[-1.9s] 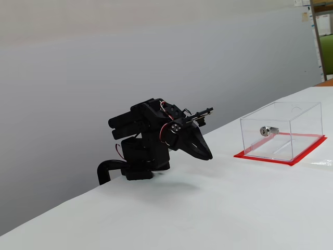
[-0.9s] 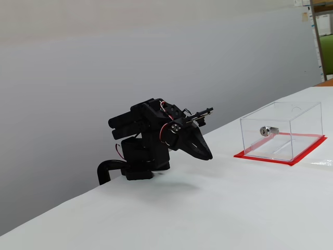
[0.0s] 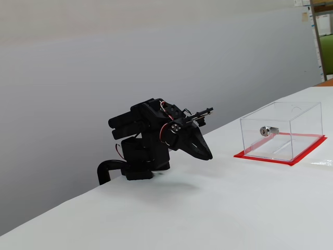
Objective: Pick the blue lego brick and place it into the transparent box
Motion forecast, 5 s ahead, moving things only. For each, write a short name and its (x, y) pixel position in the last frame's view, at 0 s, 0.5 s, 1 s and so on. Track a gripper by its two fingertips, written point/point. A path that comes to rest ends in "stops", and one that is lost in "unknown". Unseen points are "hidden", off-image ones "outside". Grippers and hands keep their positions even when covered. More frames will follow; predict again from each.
black robot gripper: (208, 159)/(211, 158) (208, 159)/(211, 158) (208, 159)/(211, 158) (208, 159)/(211, 158) (208, 159)/(211, 158) (208, 159)/(211, 158) (208, 159)/(211, 158) (207, 159)/(211, 157) (203, 154)/(207, 153) (191, 153)/(195, 152) (145, 160)/(152, 160)

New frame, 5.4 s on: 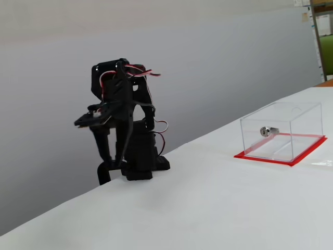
black robot gripper: (109, 166)/(117, 166) (57, 183)/(79, 184) (12, 199)/(49, 203) (0, 218)/(49, 225) (1, 237)/(46, 242) (0, 247)/(41, 249) outside outside outside outside outside

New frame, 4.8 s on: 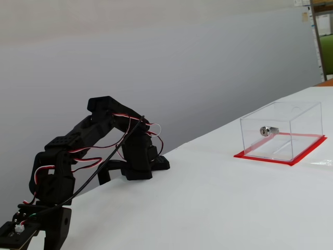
blue lego brick: hidden hidden (57, 202) (117, 126) (205, 83) (263, 69) (277, 67) (268, 80) (269, 86) (275, 100) (289, 142)
black robot gripper: outside outside (42, 210)/(73, 211) (102, 136)/(133, 135) (196, 91)/(214, 86) (262, 76)/(270, 73) (280, 72)/(282, 71) (274, 85)/(271, 83) (275, 91)/(272, 88) (278, 96)/(274, 94) (279, 96)/(271, 95)

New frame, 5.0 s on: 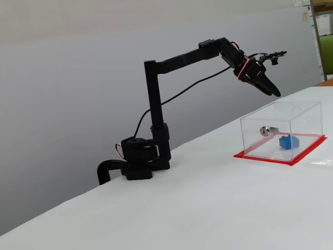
black robot gripper: (279, 96)/(271, 95) (275, 86)/(271, 85) (254, 68)/(254, 68) (234, 85)/(236, 84) (222, 126)/(224, 124) (211, 158)/(215, 157) (210, 159)/(213, 157) stops

